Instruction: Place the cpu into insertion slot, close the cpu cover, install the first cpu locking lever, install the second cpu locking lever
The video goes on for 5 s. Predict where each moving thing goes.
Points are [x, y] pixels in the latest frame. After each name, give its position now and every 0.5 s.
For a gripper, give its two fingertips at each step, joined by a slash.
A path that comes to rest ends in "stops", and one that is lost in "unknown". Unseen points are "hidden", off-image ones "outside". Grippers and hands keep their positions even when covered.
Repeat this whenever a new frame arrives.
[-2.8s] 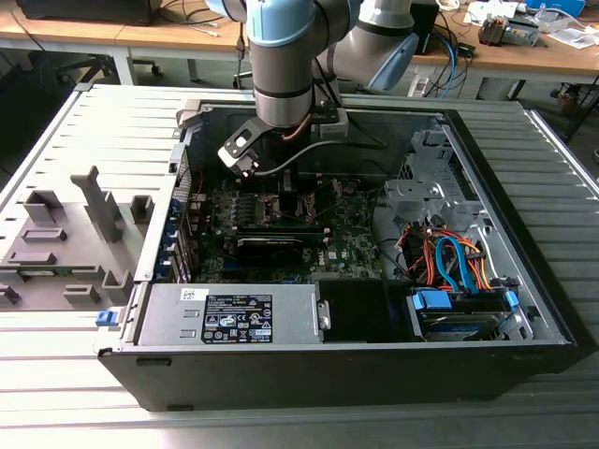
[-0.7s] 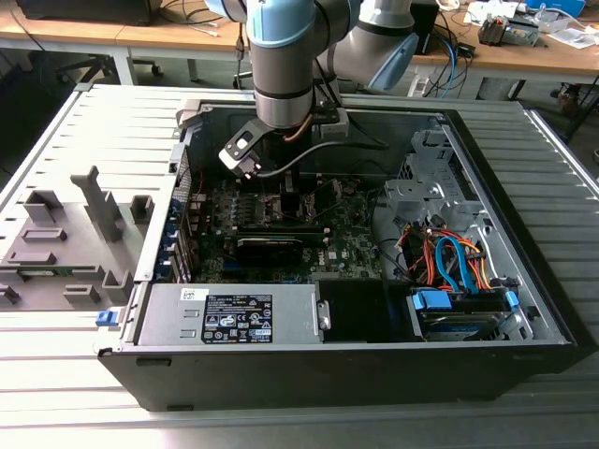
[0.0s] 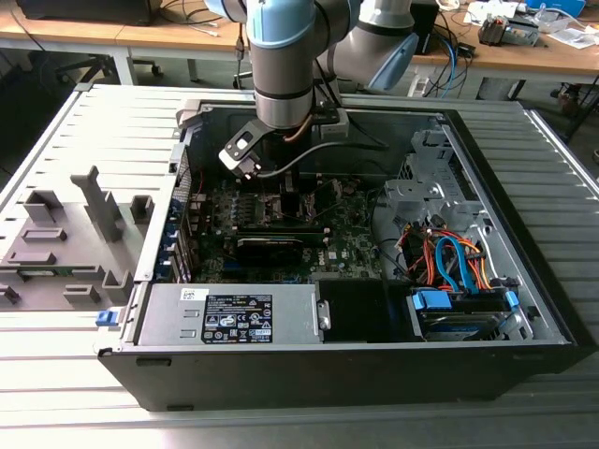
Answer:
gripper: [290, 220]/[288, 200] [290, 219]/[288, 199] [290, 217]/[288, 197] [281, 217]/[279, 197] [280, 218]/[279, 198] [280, 218]/[279, 198] [280, 219]/[279, 199] [280, 218]/[279, 198] [280, 218]/[279, 198] [281, 213]/[279, 193] [281, 212]/[279, 192]

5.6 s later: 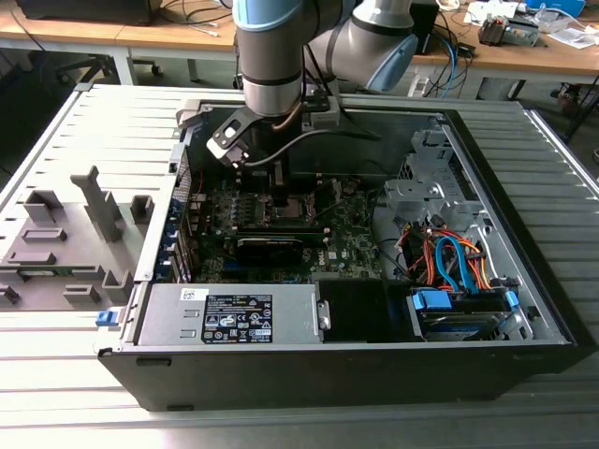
gripper: [282, 208]/[281, 198] [289, 203]/[289, 203] [297, 203]/[297, 203] [298, 203]/[298, 203] [298, 203]/[298, 203] [298, 200]/[298, 199] [299, 193]/[299, 193] [299, 189]/[299, 189] stops

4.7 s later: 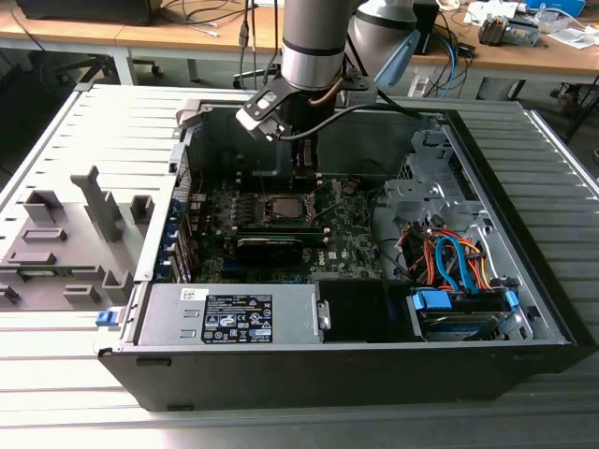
gripper: [299, 187]/[299, 186] [300, 187]/[300, 186] [302, 187]/[302, 186] [307, 186]/[307, 186] [311, 186]/[311, 185] [315, 184]/[315, 184] [319, 183]/[319, 183] [324, 182]/[324, 182] [330, 182]/[330, 182] [338, 182]/[337, 182] [345, 182]/[344, 182]

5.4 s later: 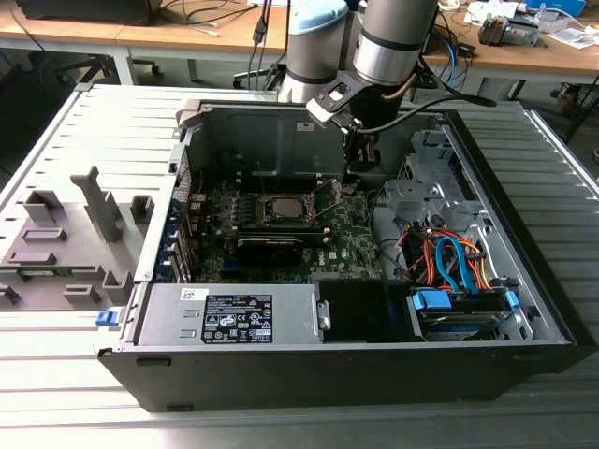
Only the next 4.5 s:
gripper: [348, 182]/[348, 182] [351, 184]/[351, 183] [353, 186]/[353, 186] [353, 189]/[353, 189] [353, 191]/[353, 190] [352, 192]/[352, 191] [349, 192]/[349, 192] [341, 192]/[341, 192] [335, 192]/[335, 192] [332, 192]/[332, 191]

